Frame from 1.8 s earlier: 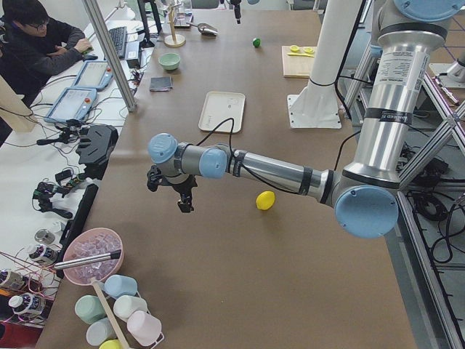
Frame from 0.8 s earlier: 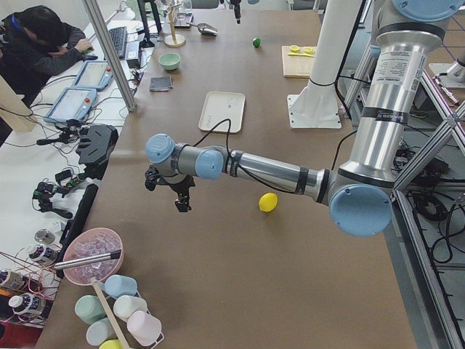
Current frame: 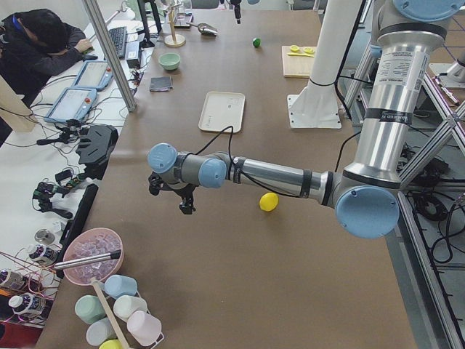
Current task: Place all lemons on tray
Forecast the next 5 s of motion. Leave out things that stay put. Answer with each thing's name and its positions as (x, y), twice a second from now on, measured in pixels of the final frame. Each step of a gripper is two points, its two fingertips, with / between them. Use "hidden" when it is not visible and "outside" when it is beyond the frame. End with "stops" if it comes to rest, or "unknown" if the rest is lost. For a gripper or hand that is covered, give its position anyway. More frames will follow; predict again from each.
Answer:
robot's left gripper: (193, 209)/(197, 186) (203, 217)/(205, 194) (227, 231)/(221, 209) (248, 224)/(239, 205) (255, 201)/(250, 183) (269, 202)/(270, 184) (267, 207)/(274, 189) (258, 199)/(269, 183) (245, 198)/(263, 188) (241, 200)/(261, 193) (244, 200)/(264, 194)

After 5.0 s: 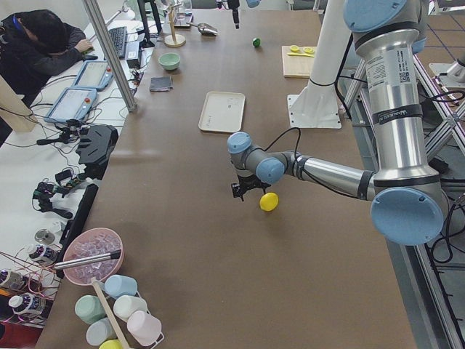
yellow lemon: (269, 201) (269, 201) (269, 203) (268, 204) (268, 204) (264, 186) (260, 168) (246, 146) (231, 125) stops
robot's left gripper: (244, 200)/(264, 194) (250, 198)/(270, 193) (255, 201)/(274, 195) (256, 205)/(276, 200) (261, 209)/(277, 204) (268, 201)/(283, 194) (255, 175)/(267, 164) (241, 146)/(249, 133) (230, 130)/(235, 117) (223, 125)/(226, 112) (224, 120)/(226, 108)

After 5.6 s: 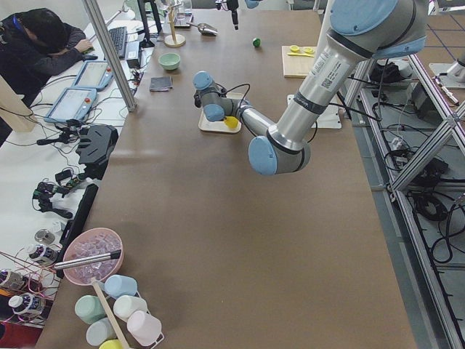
robot's left gripper: (224, 120)/(226, 104) (213, 119)/(215, 103) (190, 127)/(190, 110) (167, 158)/(171, 139) (149, 192)/(160, 173) (165, 207)/(175, 187) (167, 205)/(177, 185) (169, 202)/(178, 182) (170, 200)/(180, 180) stops
robot's right gripper: (237, 32)/(237, 27) (236, 32)/(237, 27) (236, 32)/(236, 27) (236, 32)/(237, 27) (236, 32)/(236, 27) (228, 36)/(229, 30) (232, 44)/(232, 37) (247, 42)/(244, 35) (256, 39)/(250, 32) (259, 39)/(248, 35) (260, 37)/(249, 35)

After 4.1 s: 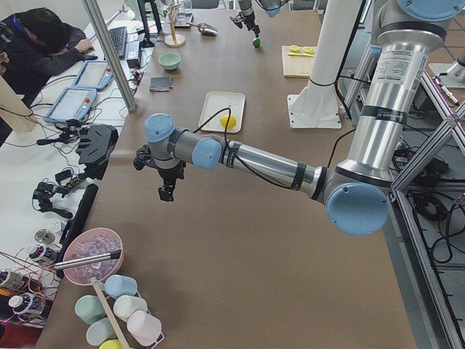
green lemon: (256, 43) (256, 43) (256, 43) (256, 43) (256, 43) (256, 43) (256, 43) (256, 43) (256, 44) (254, 46) (249, 50)
robot's right gripper: (257, 39)/(250, 33) (259, 38)/(248, 35) (260, 37)/(249, 35) (260, 38)/(249, 36) (261, 41)/(249, 39) (261, 41)/(249, 39) (261, 42)/(249, 40) (262, 43)/(250, 42) (261, 44)/(253, 43) (258, 45)/(251, 44) (251, 47)/(244, 45)

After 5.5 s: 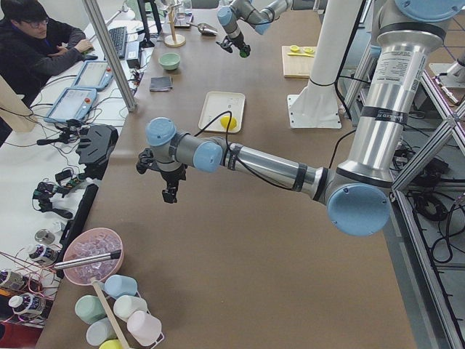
green lemon: (244, 53) (238, 76) (232, 97) (230, 98) (229, 100) (231, 103) stops
robot's left gripper: (174, 201)/(183, 181) (174, 201)/(183, 181) (174, 202)/(183, 181) (174, 201)/(183, 181) (174, 200)/(183, 180) (174, 201)/(183, 181) (174, 210)/(184, 189) (183, 240)/(193, 216) (193, 250)/(199, 225) (193, 248)/(196, 223) (186, 242)/(191, 216)
robot's right gripper: (248, 60)/(243, 56) (242, 85)/(239, 80) (235, 103)/(234, 97) (229, 99)/(228, 91) (222, 77)/(222, 70) (220, 48)/(218, 41) (225, 21)/(222, 15) (237, 10)/(235, 4) (241, 11)/(241, 7) stops

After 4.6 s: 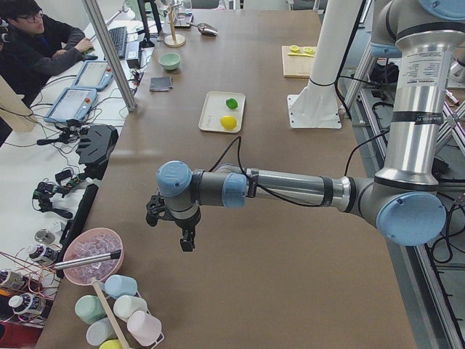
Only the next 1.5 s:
robot's left gripper: (191, 247)/(195, 221) (185, 241)/(190, 216) stops

